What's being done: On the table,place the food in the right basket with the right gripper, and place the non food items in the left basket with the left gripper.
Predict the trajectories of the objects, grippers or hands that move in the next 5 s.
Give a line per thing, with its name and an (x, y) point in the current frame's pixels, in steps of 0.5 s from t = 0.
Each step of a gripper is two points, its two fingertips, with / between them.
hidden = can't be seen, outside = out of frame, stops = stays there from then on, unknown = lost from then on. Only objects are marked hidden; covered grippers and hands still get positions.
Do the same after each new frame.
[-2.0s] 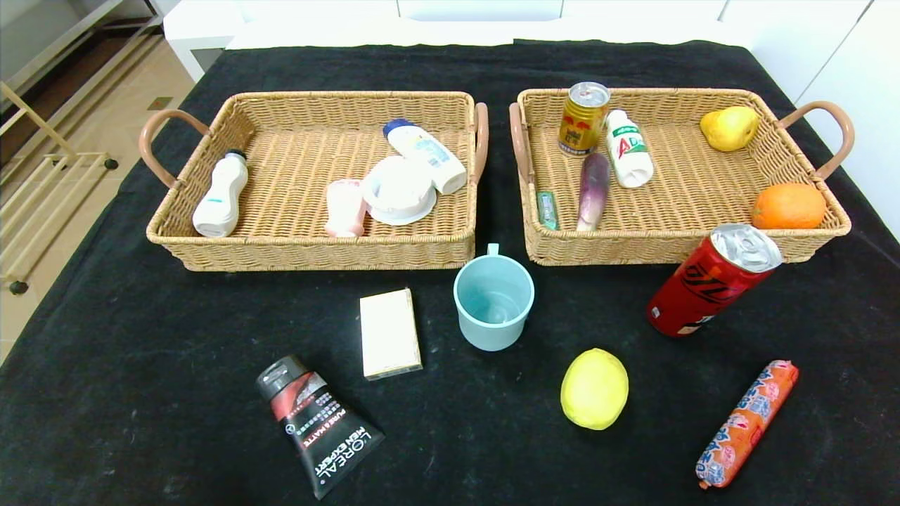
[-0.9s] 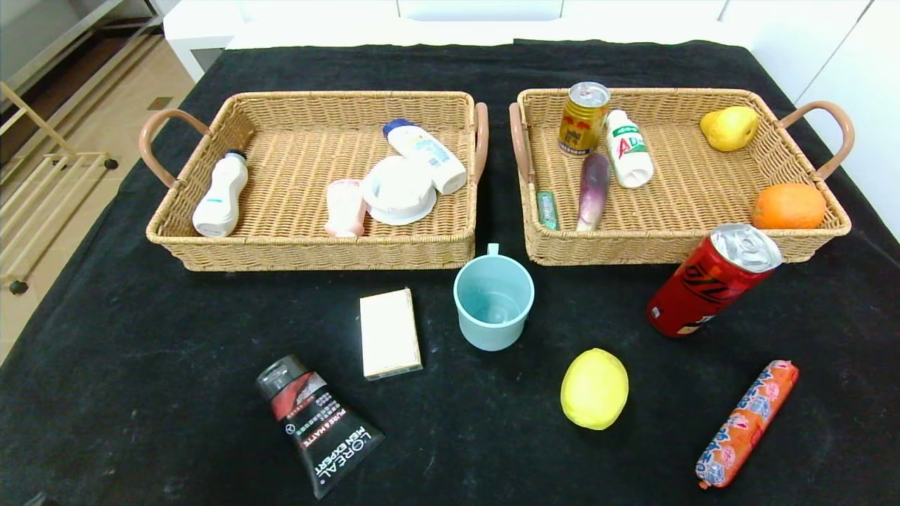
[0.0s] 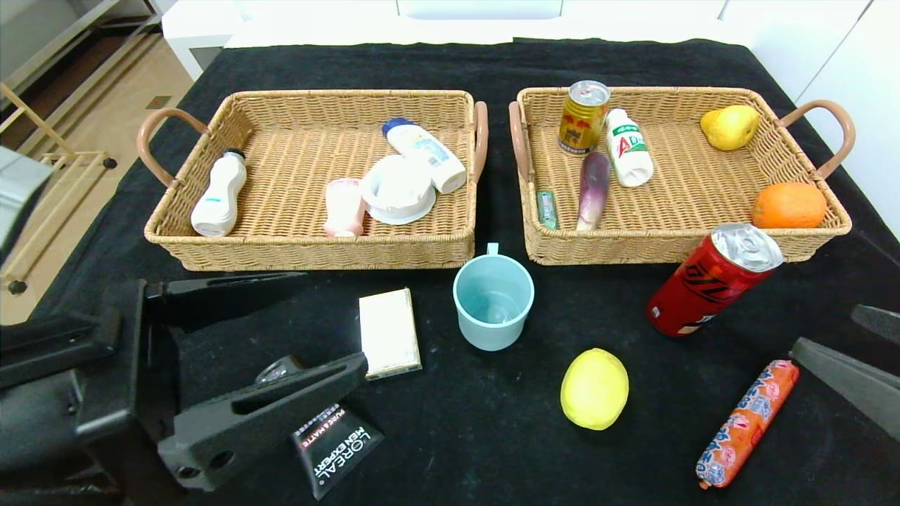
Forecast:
red cola can: (713, 280) (713, 280) (713, 280) (713, 280) (713, 280) (713, 280) (713, 280) (713, 280) (713, 281) (714, 286) (747, 204)
left gripper: (366, 361)/(309, 275) (409, 351)/(344, 281) (401, 346)/(333, 276) (393, 342)/(323, 272) (389, 340)/(320, 271) (383, 337)/(314, 268) (380, 337)/(312, 267) stops
right gripper: (792, 349)/(852, 312) (744, 349)/(812, 313) (723, 337)/(798, 311) (702, 325)/(784, 308) (673, 290)/(759, 281) (656, 283)/(746, 278) (658, 273)/(748, 271) (665, 273)/(743, 272) (671, 275)/(740, 273) (673, 282)/(740, 279) (705, 198)/(766, 199)

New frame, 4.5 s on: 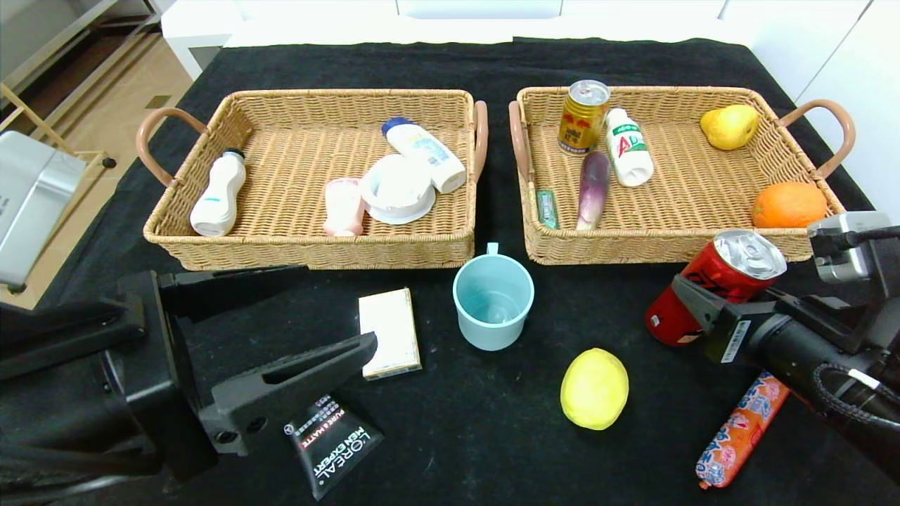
red cola can: (714, 287) (750, 198) (775, 119) (731, 109) (712, 121) (707, 133) (700, 141) stops
right gripper: (674, 282)/(740, 280) (707, 192)/(768, 193) (731, 112)/(788, 117) (698, 103)/(750, 107) (681, 114)/(732, 117) (675, 127)/(726, 128) (674, 135)/(733, 131) (707, 168)/(773, 152) (746, 240)/(808, 220) (742, 290)/(805, 281) (739, 341)/(803, 341)

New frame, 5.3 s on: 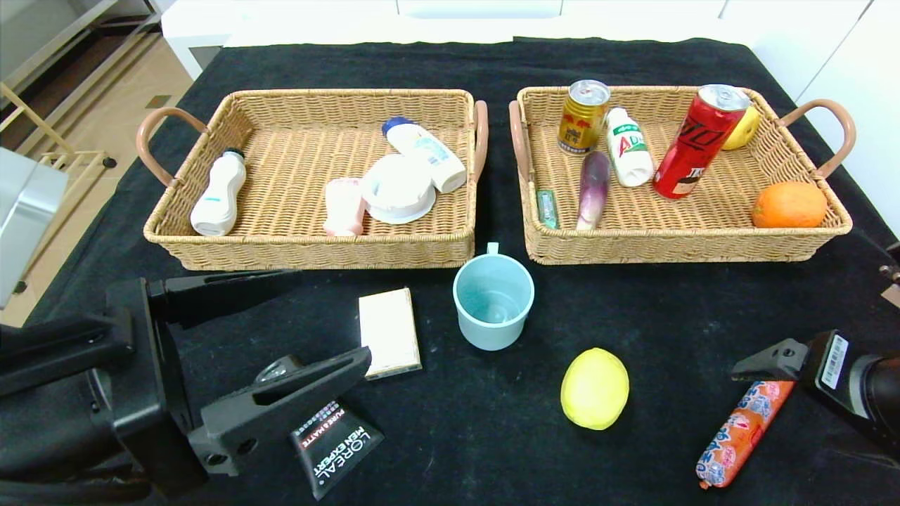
orange wrapped sausage: (747, 423) (747, 423) (747, 423) (752, 429) (751, 427) (747, 412) (764, 339) (738, 249) (688, 206) (643, 174) (616, 143)
right gripper: (731, 372)/(796, 385) (706, 386)/(782, 430) (705, 403)/(782, 455) (727, 419)/(768, 443) (726, 418)/(767, 441) (723, 404)/(763, 426) (738, 332)/(782, 344) (713, 248)/(758, 256) (662, 208)/(706, 215) (618, 179)/(660, 186) (592, 149)/(634, 156)

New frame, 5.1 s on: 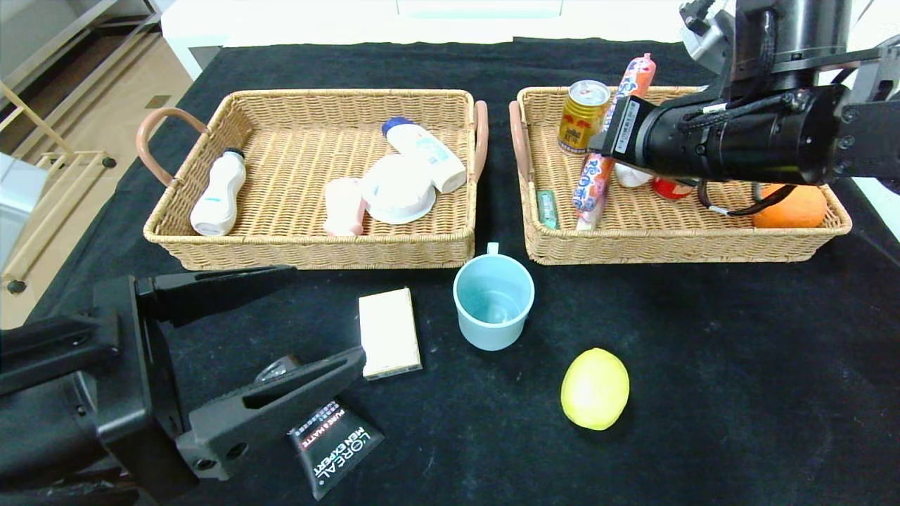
orange wrapped sausage: (613, 135) (607, 136) (572, 176) (561, 190) stops
right gripper: (589, 142)/(631, 149) (585, 142)/(624, 149) (572, 140)/(630, 155) (569, 152)/(636, 165) (575, 208)/(650, 218) (576, 271)/(661, 280) (563, 308)/(654, 317) (549, 345)/(647, 355) (544, 364)/(644, 375) (545, 373)/(643, 384) (557, 378)/(635, 387)

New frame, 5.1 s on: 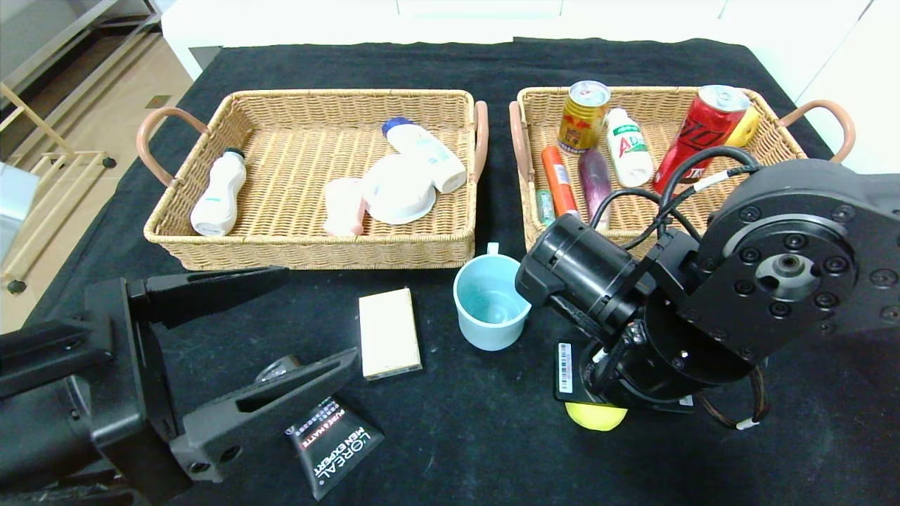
yellow lemon: (598, 391) (598, 391) (609, 377) (627, 326) (620, 245) (605, 177) (591, 166) (587, 166) (588, 166) (589, 183) (590, 185)
right gripper: (561, 379)/(633, 388) (561, 379)/(633, 388) (569, 367)/(645, 374) (583, 321)/(664, 323) (578, 239)/(655, 243) (571, 170)/(637, 176) (560, 158)/(622, 165) (554, 161)/(619, 167) (548, 164)/(629, 170) (551, 174)/(633, 172) (561, 239)/(630, 217)

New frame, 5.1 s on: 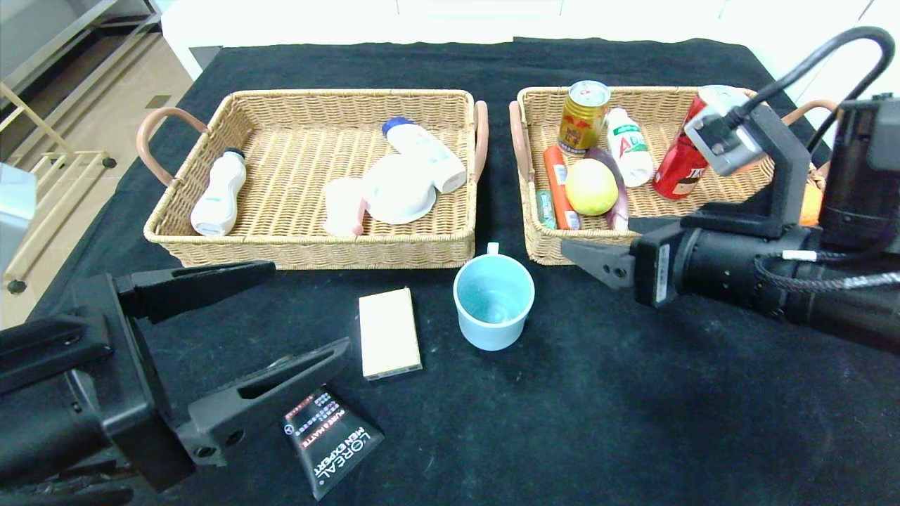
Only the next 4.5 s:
left gripper: (349, 344)/(274, 266) (345, 338)/(268, 263) (356, 318)/(273, 252) (385, 283)/(294, 227) (429, 253)/(342, 220) (476, 258)/(401, 235) (497, 273)/(422, 258) (508, 281)/(431, 268) (512, 287)/(435, 275) (491, 291)/(449, 283)
right gripper: (562, 247)/(630, 224) (612, 288)/(669, 246) (645, 314)/(696, 263) (656, 318)/(706, 266) (659, 316)/(711, 263) (666, 312)/(717, 260) (667, 312)/(717, 260) (666, 314)/(716, 261) stops

